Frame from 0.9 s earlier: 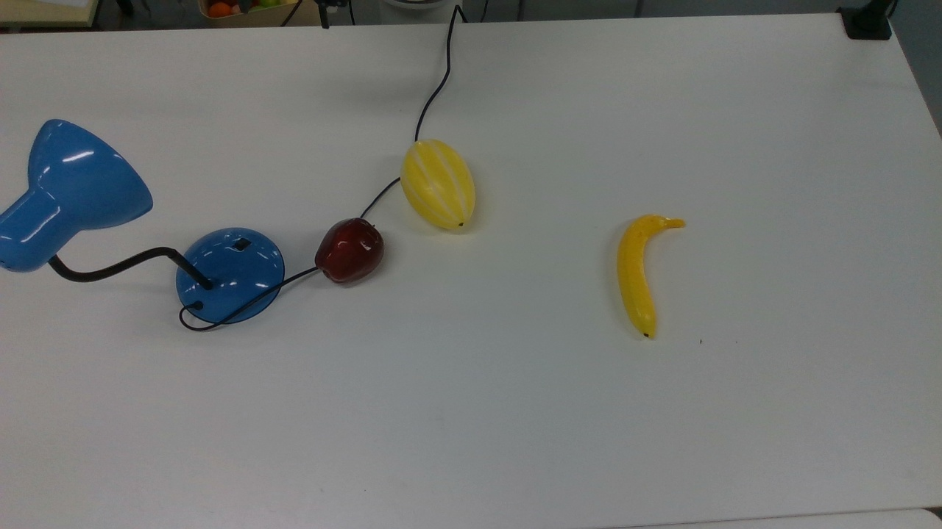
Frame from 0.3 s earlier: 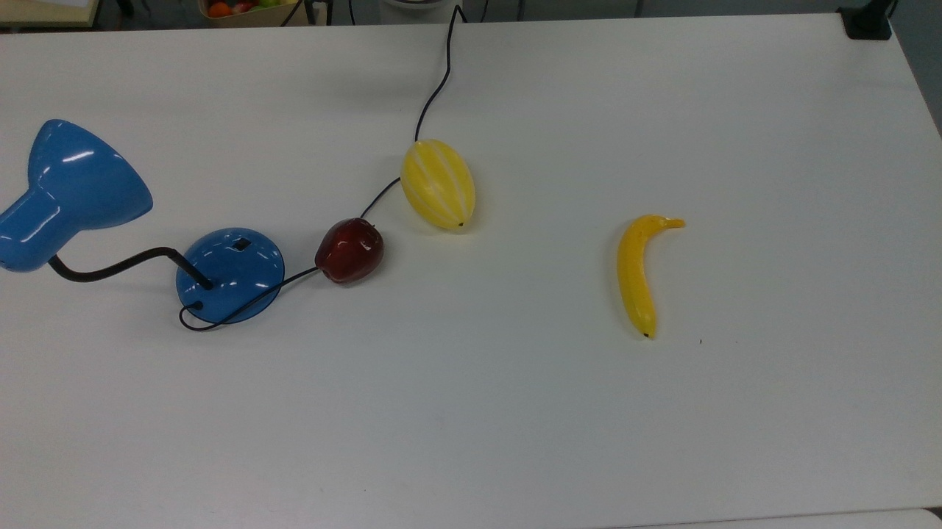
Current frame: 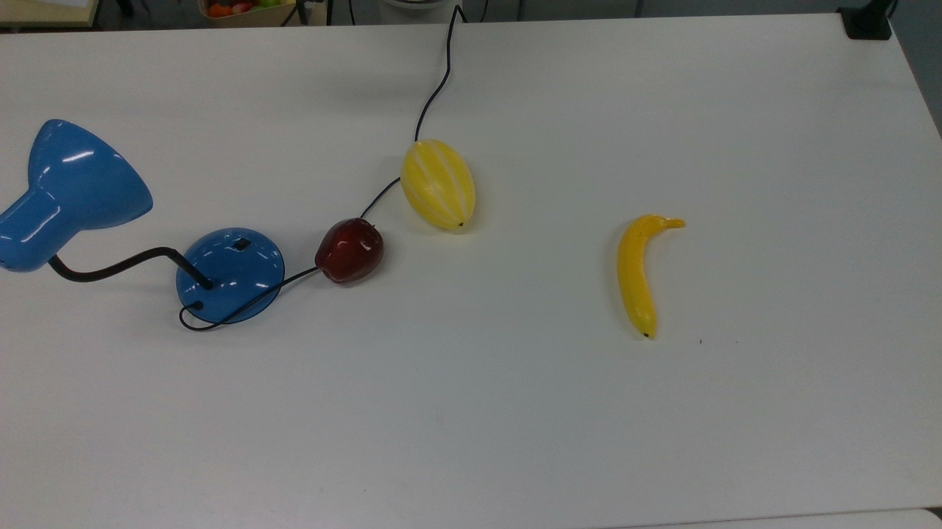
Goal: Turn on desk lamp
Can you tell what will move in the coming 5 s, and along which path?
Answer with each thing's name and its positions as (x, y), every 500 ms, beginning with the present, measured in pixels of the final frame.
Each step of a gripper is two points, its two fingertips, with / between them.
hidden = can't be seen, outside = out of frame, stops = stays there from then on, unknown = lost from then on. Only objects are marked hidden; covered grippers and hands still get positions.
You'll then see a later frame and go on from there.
gripper: (230, 3)/(303, 19) (253, 44)/(284, 50) (228, 142)/(229, 143) (189, 186)/(190, 186) (202, 218)/(202, 219) (226, 232)/(227, 232) (235, 240)/(235, 240) (234, 247)/(234, 247) (233, 248)/(234, 248) (234, 249)/(234, 249) (263, 224)/(264, 224)

